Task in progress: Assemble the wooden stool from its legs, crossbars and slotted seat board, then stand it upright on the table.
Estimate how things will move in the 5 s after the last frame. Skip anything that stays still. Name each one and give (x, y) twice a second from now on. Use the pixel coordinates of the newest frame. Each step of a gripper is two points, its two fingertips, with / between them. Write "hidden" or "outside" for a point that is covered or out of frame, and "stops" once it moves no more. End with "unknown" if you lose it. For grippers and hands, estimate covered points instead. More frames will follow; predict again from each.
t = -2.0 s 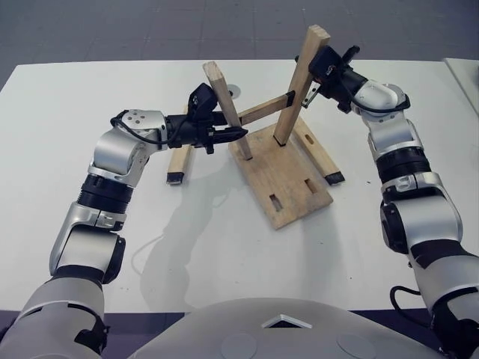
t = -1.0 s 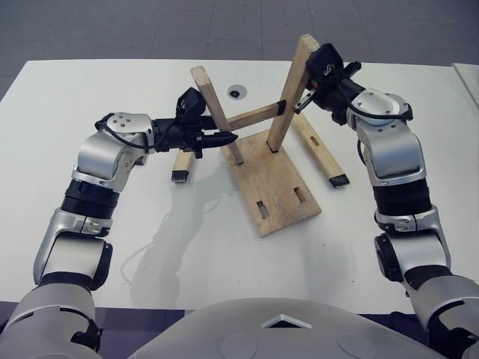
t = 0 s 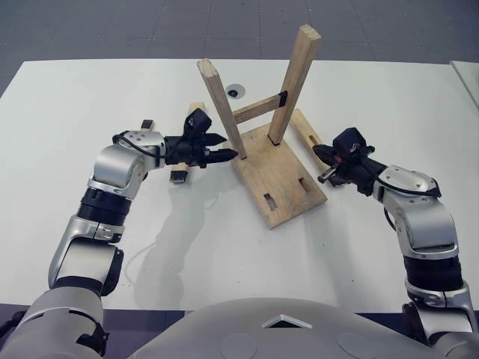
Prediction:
slotted wooden seat board: (275, 175) (258, 179) (250, 182) stops
wooden stool leg: (222, 108) (213, 104) stops
wooden stool leg: (293, 85) (290, 93) (291, 99) stops
short wooden crossbar: (259, 108) (252, 110) stops
short wooden crossbar with black ends: (141, 143) (140, 143) (141, 143) (142, 143) (142, 143) (143, 143) (146, 143) hidden hidden hidden (262, 9)
left gripper: (227, 139)/(239, 153) outside (217, 0)/(260, 13) (190, 39)/(230, 48) (144, 104)/(181, 106) (123, 146)/(150, 145) (137, 153)/(148, 155) (163, 95)/(177, 96) (211, 0)/(228, 0) (220, 7)/(239, 19) (229, 15)/(249, 38)
right gripper: (313, 149)/(316, 145) (294, 178)/(297, 175) (285, 185)/(288, 183) (291, 180)/(294, 177) (295, 174)/(298, 171) (296, 160)/(301, 156) (292, 136)/(302, 129) (288, 68)/(307, 64) (288, 0)/(318, 0) stops

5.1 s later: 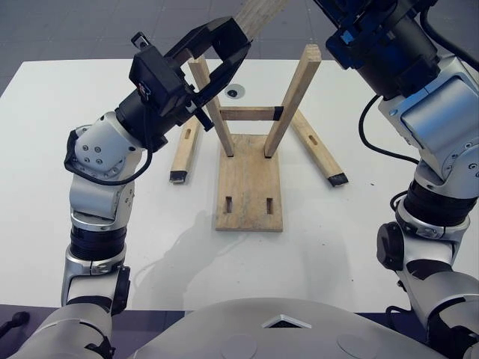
slotted wooden leg with black tip: (318, 148) (318, 148) (318, 148) (318, 148) (318, 148) (319, 149) (338, 155) (353, 159) stops
short wooden crossbar with black ends: (262, 9) (262, 2) hidden (357, 103) (329, 118) (327, 121) (350, 126) (366, 130) stops
left gripper: (231, 16)/(251, 42) (209, 4)/(250, 49) (167, 0)/(233, 41) (125, 0)/(206, 11) (115, 0)/(199, 0) (119, 0)/(198, 0) (121, 0)/(198, 7) (123, 0)/(196, 15) (123, 1)/(193, 23) (123, 3)/(191, 32) (123, 5)/(188, 41)
right gripper: (292, 0)/(314, 0) (303, 0)/(322, 0) outside (356, 88)/(367, 85) (326, 105)/(336, 102) (324, 108)/(333, 106) (355, 96)/(371, 93) (370, 72)/(399, 68) (357, 68)/(397, 62) (356, 113)/(390, 108) (356, 158)/(382, 154)

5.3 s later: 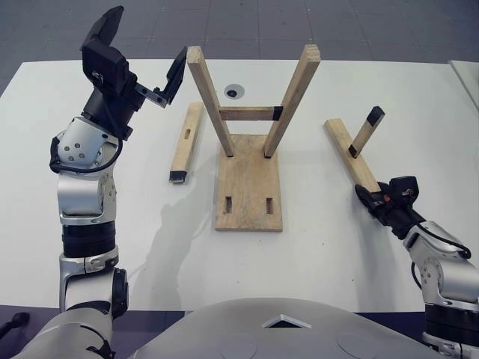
slotted wooden leg with black tip: (354, 160) (367, 122) (396, 38) (408, 3) hidden (251, 7) (244, 36) (231, 43) (176, 90) (186, 147) (199, 166)
short wooden crossbar with black ends: (366, 132) (382, 89) (427, 4) hidden hidden hidden hidden hidden (253, 91) (249, 150) (252, 174)
left gripper: (123, 6)/(186, 46) (123, 7)/(185, 44) (114, 0)/(177, 25) (118, 0)/(179, 0) (200, 0)/(245, 0) (236, 0)/(263, 0) (229, 0)/(260, 0) (215, 0)/(246, 4) (204, 108)/(227, 119) (212, 164)/(224, 181) (225, 173)/(228, 194)
right gripper: (356, 185)/(377, 182) (364, 150)/(388, 149) (389, 82)/(422, 83) (386, 35)/(420, 38) (326, 6)/(351, 6) (286, 47)/(314, 39) (277, 90)/(303, 76) (279, 115)/(299, 94) (307, 188)/(314, 163) (312, 212)/(317, 185) (307, 215)/(314, 188)

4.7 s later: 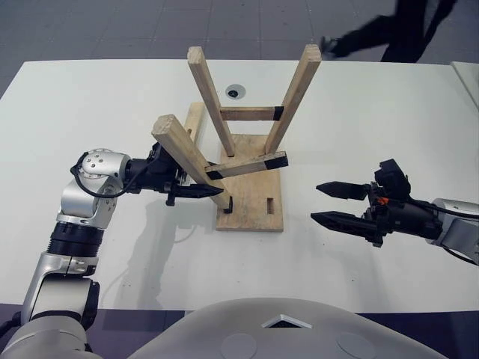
slotted wooden seat board: (249, 182) (250, 176) (247, 165) (245, 157) stops
wooden stool leg: (211, 102) (216, 94) (207, 86) (200, 80) stops
wooden stool leg: (293, 100) (294, 95) (282, 83) (273, 73) stops
short wooden crossbar: (251, 114) (254, 107) (244, 96) (237, 87) stops
slotted wooden leg with black tip: (187, 143) (187, 143) (187, 143) (187, 143) (184, 139) (167, 119) (149, 100) hidden hidden hidden (223, 9)
slotted wooden leg with black tip: (192, 162) (204, 170) (204, 159) (205, 151) stops
short wooden crossbar with black ends: (246, 166) (255, 179) (254, 165) (253, 153) stops
left gripper: (214, 171)/(224, 191) (232, 174)/(231, 196) (206, 158)/(214, 187) (181, 148)/(200, 176) (159, 156)/(195, 157) (149, 141)/(176, 141) (138, 125)/(157, 124) outside outside outside (193, 0)/(212, 3)
right gripper: (311, 215)/(316, 187) (305, 215)/(312, 189) (302, 213)/(311, 188) (299, 211)/(310, 188) (298, 206)/(311, 185) (302, 195)/(316, 177) (307, 183)/(321, 168) outside outside outside (290, 16)/(264, 13)

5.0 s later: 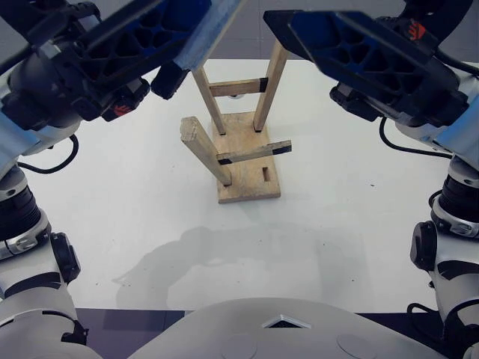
wooden stool leg: (201, 80) (201, 80) (201, 80) (201, 80) (201, 80) (201, 80) (203, 80) (205, 80) (210, 76) (214, 73) (215, 72)
wooden stool leg: (275, 73) (275, 73) (275, 73) (275, 73) (275, 73) (276, 74) (278, 76) (281, 79) (284, 79) stops
short wooden crossbar: (238, 87) (238, 87) (238, 87) (238, 87) (238, 87) (239, 88) (241, 90) (243, 91) (246, 89) (249, 86) (249, 86)
slotted wooden leg with black tip: (223, 9) (247, 31) (254, 42) (280, 23) (325, 50) (339, 109) (324, 128) (308, 147) (299, 149) (293, 146) (292, 146)
slotted wooden leg with black tip: (206, 151) (206, 151) (206, 151) (206, 151) (206, 151) (205, 151) (202, 152) (199, 152) (195, 145) (192, 137) (192, 136)
short wooden crossbar with black ends: (254, 153) (254, 153) (254, 153) (254, 153) (254, 153) (253, 154) (252, 156) (250, 159) (246, 155) (242, 150) (242, 150)
left gripper: (193, 0)/(212, 3) (218, 31)/(226, 50) (226, 43)/(231, 67) (229, 48)/(233, 73) outside (153, 119)/(190, 128) (148, 79)/(190, 95) (142, 39)/(190, 63) (196, 16)/(231, 62) (263, 0)/(278, 82) (250, 73)/(257, 132)
right gripper: (290, 16)/(264, 13) (284, 3)/(272, 2) (266, 0)/(271, 0) (253, 0)/(269, 0) outside (294, 137)/(301, 120) (283, 155)/(290, 135) (272, 173)/(279, 150) (266, 174)/(275, 151) (261, 170)/(274, 150) (259, 169)/(272, 149)

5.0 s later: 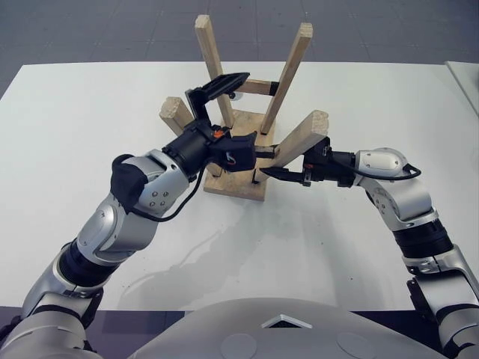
slotted wooden seat board: (240, 155) (244, 150) (247, 144) (251, 138) (241, 131) (231, 125) (228, 124) (223, 124) (227, 123) (231, 123) (232, 124)
wooden stool leg: (215, 72) (226, 68) (233, 61) (240, 55) (242, 48) (244, 42) (241, 42) (232, 38) (243, 40) (253, 43) (256, 43)
wooden stool leg: (287, 78) (294, 77) (299, 73) (304, 68) (295, 71) (286, 73) (281, 74) (275, 72) (278, 76) (283, 79) (284, 81)
short wooden crossbar: (249, 86) (259, 83) (265, 76) (271, 70) (266, 68) (261, 66) (257, 66) (251, 65) (257, 67) (263, 69) (265, 70)
slotted wooden leg with black tip: (292, 146) (281, 146) (281, 138) (280, 129) (242, 120) (205, 111) (194, 110) (188, 112) (185, 108) stops
slotted wooden leg with black tip: (192, 136) (195, 124) (198, 115) (201, 106) (186, 87) (171, 68) (165, 64) (157, 68) (164, 64) (172, 60) (175, 60)
short wooden crossbar with black ends: (242, 150) (239, 146) (241, 137) (242, 128) (216, 111) (190, 93) (181, 90) (174, 92) (177, 86) (181, 80) (183, 80)
left gripper: (250, 73)/(257, 132) (241, 88)/(255, 138) outside outside outside (11, 0)/(101, 0) outside (169, 19)/(248, 27) outside outside (135, 69)/(162, 96)
right gripper: (259, 169)/(272, 149) (254, 167)/(265, 146) (255, 159)/(267, 138) (255, 151)/(269, 131) (226, 131)/(249, 96) (197, 112)/(229, 60) outside (266, 0)/(308, 0) (312, 14)/(355, 9) (323, 55)/(360, 39) (278, 104)/(305, 74)

